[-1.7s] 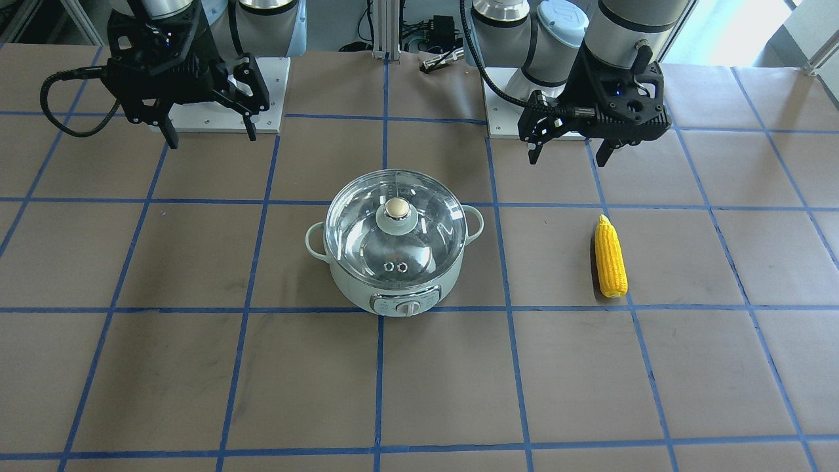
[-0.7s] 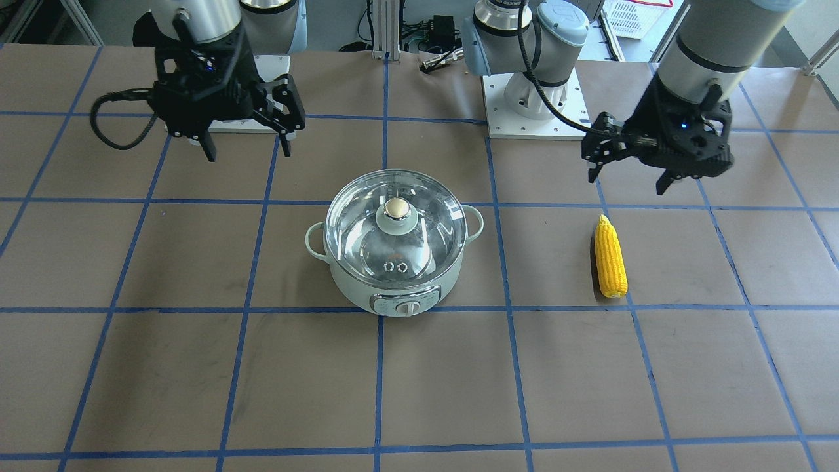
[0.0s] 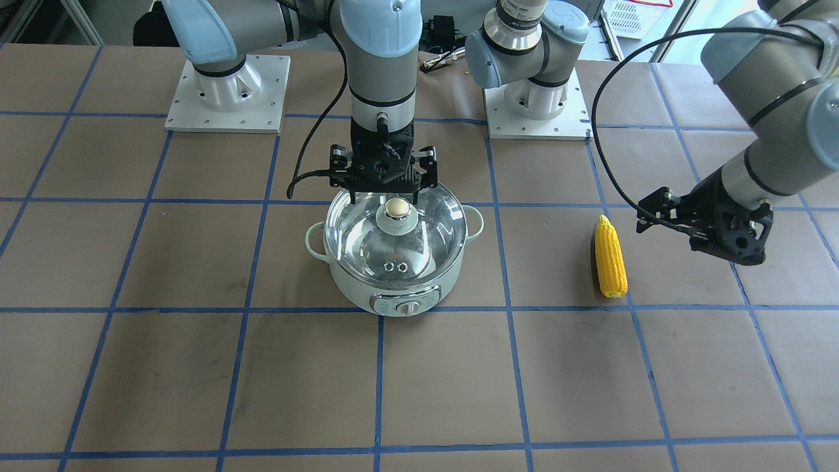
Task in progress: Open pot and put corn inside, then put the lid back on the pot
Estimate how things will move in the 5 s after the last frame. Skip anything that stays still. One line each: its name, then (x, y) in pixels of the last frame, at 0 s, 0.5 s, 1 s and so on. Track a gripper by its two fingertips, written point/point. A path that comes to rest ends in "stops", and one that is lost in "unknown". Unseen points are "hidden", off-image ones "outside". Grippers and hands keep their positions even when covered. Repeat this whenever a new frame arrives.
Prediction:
glass pot lid: (395, 227) (395, 227) (394, 227) (394, 226) (393, 226) (290, 236) (175, 244) (97, 242) (73, 226) (73, 213) (88, 203)
yellow corn cob: (610, 257) (610, 257) (610, 255) (610, 252) (610, 248) (615, 228) (577, 217) (507, 219) (437, 226) (411, 227) (410, 224)
robot's left gripper: (692, 243)/(641, 228) (655, 264)/(612, 249) (641, 278)/(601, 263) (633, 279)/(598, 266) (621, 274)/(604, 268) (632, 242)/(613, 241) (607, 236)/(589, 235) (512, 227)/(493, 224) (430, 236)/(413, 230) (420, 248)/(403, 244) (421, 249)/(405, 245)
robot's right gripper: (409, 207)/(352, 205) (417, 222)/(364, 218) (417, 226)/(366, 222) (407, 229)/(379, 227) (410, 225)/(381, 224) (318, 228)/(284, 230) (159, 239)/(121, 244) (100, 235)/(60, 241) (63, 223)/(20, 228) (76, 189)/(33, 189) (94, 187)/(51, 190)

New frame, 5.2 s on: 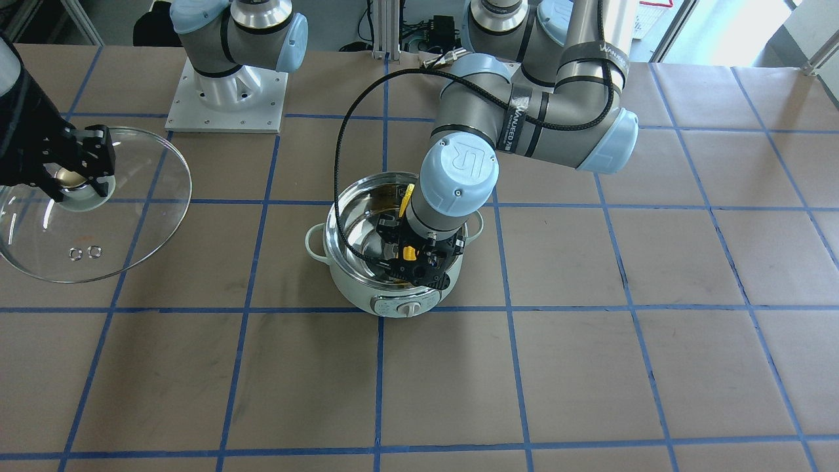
glass pot lid: (92, 205) (108, 180) (128, 172) (170, 172) (267, 189) (363, 207) (388, 219) (398, 228) stops
yellow corn cob: (410, 228) (409, 244) stops
robot's left gripper: (421, 253)/(404, 248) (432, 266)/(392, 256) (450, 243)/(399, 231) (493, 225)/(434, 214) (604, 217)/(537, 214) (653, 188)/(585, 193) (639, 171)/(575, 177) stops
robot's right gripper: (97, 191)/(56, 194) (114, 167)/(74, 171) (118, 157)/(78, 161) (173, 155)/(135, 158) (273, 177)/(238, 179) (378, 202)/(347, 203) (413, 218)/(384, 217) (412, 229)/(383, 227) stops

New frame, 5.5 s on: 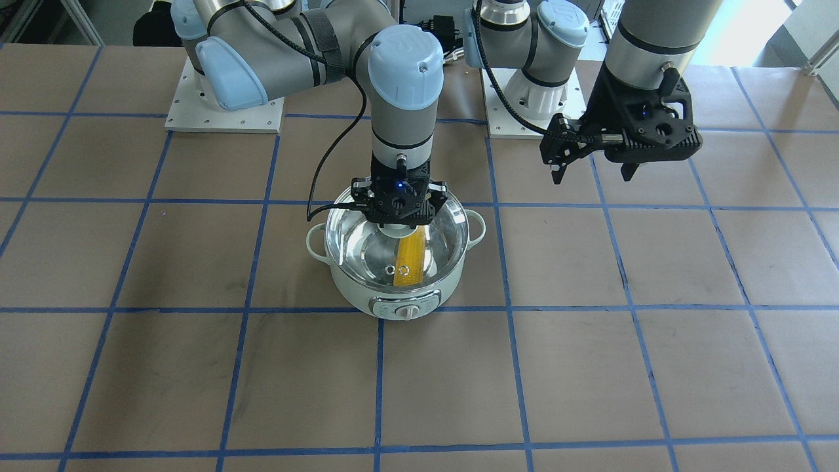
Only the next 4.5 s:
robot's left gripper: (620, 178)/(557, 181) (599, 175)/(537, 174) stops
robot's right gripper: (410, 232)/(382, 230) (409, 231)/(381, 230) (409, 232)/(381, 230) (414, 233)/(372, 230) (336, 225)/(269, 227) (224, 166)/(145, 170) (218, 153)/(139, 158) (218, 143)/(139, 148) stops

